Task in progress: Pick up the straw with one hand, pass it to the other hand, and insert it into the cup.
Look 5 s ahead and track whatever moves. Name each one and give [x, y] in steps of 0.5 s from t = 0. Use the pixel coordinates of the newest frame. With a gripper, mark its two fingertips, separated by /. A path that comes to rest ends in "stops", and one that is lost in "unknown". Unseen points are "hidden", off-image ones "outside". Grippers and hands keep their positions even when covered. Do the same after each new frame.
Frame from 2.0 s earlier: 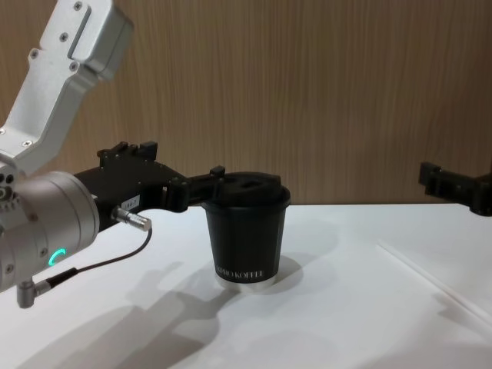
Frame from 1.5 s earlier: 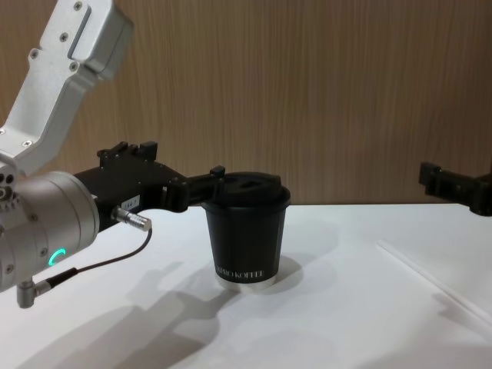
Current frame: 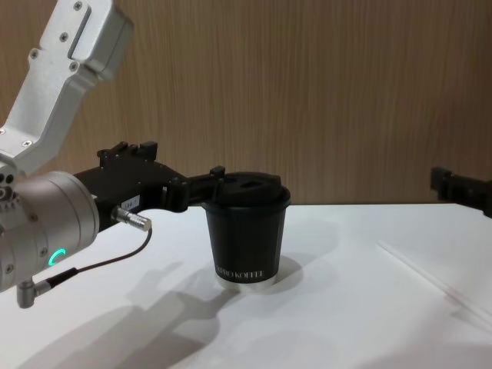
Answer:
right gripper: [436, 178]/[490, 173] [446, 224]/[490, 214] [444, 268]/[490, 254] [441, 275]/[490, 260] [438, 279]/[490, 262] [437, 284]/[490, 267] [438, 290]/[489, 274] [438, 296]/[487, 281] [440, 295]/[482, 282] [441, 294]/[478, 283] [454, 292]/[471, 287]

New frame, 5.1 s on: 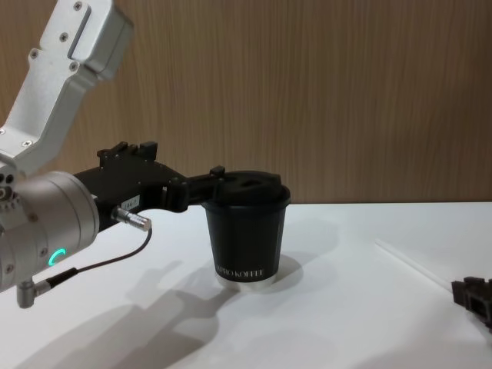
white straw: [437, 281] [436, 283] [433, 220] [424, 154] [391, 77] [347, 37] [316, 11] [299, 1] [294, 0] stops
left gripper: [220, 175]/[151, 150] [220, 175]/[151, 150] [220, 175]/[151, 150] [220, 175]/[151, 150] [220, 175]/[151, 150] [220, 175]/[151, 150] [220, 175]/[151, 150] [225, 161]/[157, 136] [240, 110]/[170, 90] [255, 34]/[185, 26] outside
right gripper: [457, 292]/[470, 288] [461, 292]/[469, 290] [456, 230]/[463, 227] [443, 165]/[451, 161] [403, 84]/[411, 80] [357, 42]/[364, 38] [321, 12]/[329, 10] [299, 0]/[307, 0] [294, 0]/[302, 0] stops

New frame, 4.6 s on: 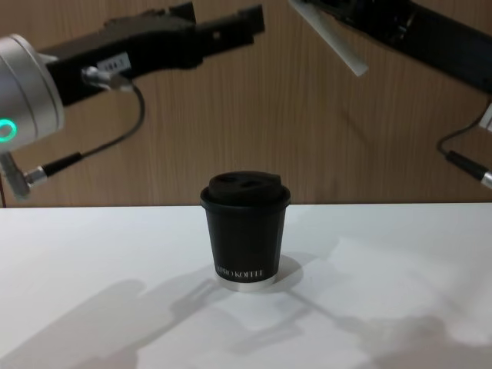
white straw: [292, 0] [292, 0] [292, 0] [292, 0] [292, 0] [292, 0] [292, 0] [292, 0] [292, 0] [275, 4] [248, 12]
right gripper: [292, 0]/[300, 0] [292, 0]/[300, 0] [292, 0]/[300, 0] [292, 0]/[300, 0] [292, 0]/[300, 0] [292, 0]/[300, 0] [292, 0]/[300, 0] [292, 0]/[300, 0] [286, 0]/[301, 0] [268, 0]/[304, 0] [253, 0]/[306, 0]

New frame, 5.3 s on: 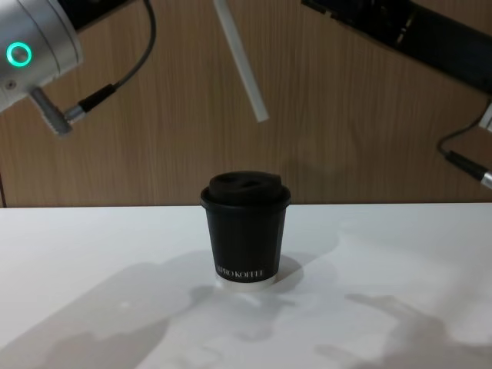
white straw: [227, 20] [207, 48] [215, 69] [217, 81] [214, 86] [213, 94] [214, 92] [211, 88] [208, 87] [211, 95] [214, 118]
left gripper: outside [217, 0]/[210, 0] [230, 2]/[224, 2] [233, 12]/[227, 11] [230, 21]/[224, 20] [229, 34]/[223, 33] [228, 36]/[221, 35] [226, 31]/[219, 30] [224, 28]/[218, 27] [226, 36]/[220, 36] [233, 48]/[222, 47]

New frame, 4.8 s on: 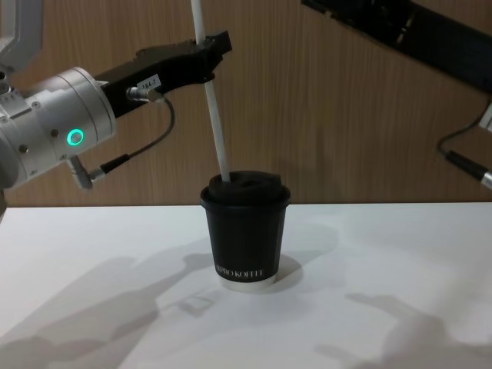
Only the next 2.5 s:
white straw: [212, 99] [216, 147] [219, 167] stops
left gripper: [227, 42]/[221, 41] [243, 59]/[224, 57] [257, 67]/[215, 64] [246, 68]/[190, 66] [232, 69]/[169, 69] [223, 70]/[157, 71]
right gripper: [250, 0]/[307, 0] [250, 0]/[307, 0] [250, 0]/[307, 0] [245, 0]/[309, 10] [259, 16]/[335, 47] [289, 50]/[367, 88]

